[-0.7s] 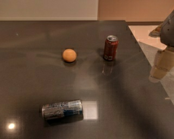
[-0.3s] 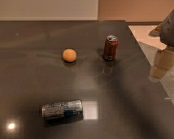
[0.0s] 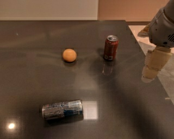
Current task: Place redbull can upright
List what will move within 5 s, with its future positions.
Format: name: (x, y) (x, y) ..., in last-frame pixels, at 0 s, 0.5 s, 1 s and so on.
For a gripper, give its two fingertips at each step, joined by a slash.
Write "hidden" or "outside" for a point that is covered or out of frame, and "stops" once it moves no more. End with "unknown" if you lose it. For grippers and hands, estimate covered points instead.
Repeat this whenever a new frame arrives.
silver and blue Red Bull can: (63, 110) (63, 110) (63, 110) (63, 110) (63, 110) (63, 110) (63, 110) (63, 110) (62, 109) (62, 107) (62, 100)
robot gripper with beige fingers: (146, 81)/(139, 35) (127, 88)/(117, 43) (107, 99)/(99, 53) (90, 108)/(85, 63) (78, 112)/(74, 68) (71, 120)/(67, 77) (65, 128)/(63, 85) (62, 132)/(60, 90) (60, 127)/(58, 98) (58, 117)/(58, 103) (57, 111)/(57, 97)

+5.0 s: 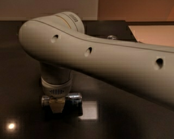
silver and blue Red Bull can: (62, 100) (65, 87) (68, 77) (69, 75) (69, 72) (70, 71) (73, 72) (76, 74) (77, 76) (78, 76) (79, 77)
robot gripper with beige fingers: (57, 111)/(57, 97) (60, 97)/(59, 83) (62, 86)/(62, 73) (62, 81)/(62, 69) (62, 78)/(63, 66) (63, 76)/(66, 65) (67, 76)/(69, 64) (70, 78)/(72, 66) (72, 79)/(73, 68) (73, 80)/(74, 68) (75, 86)/(74, 64)

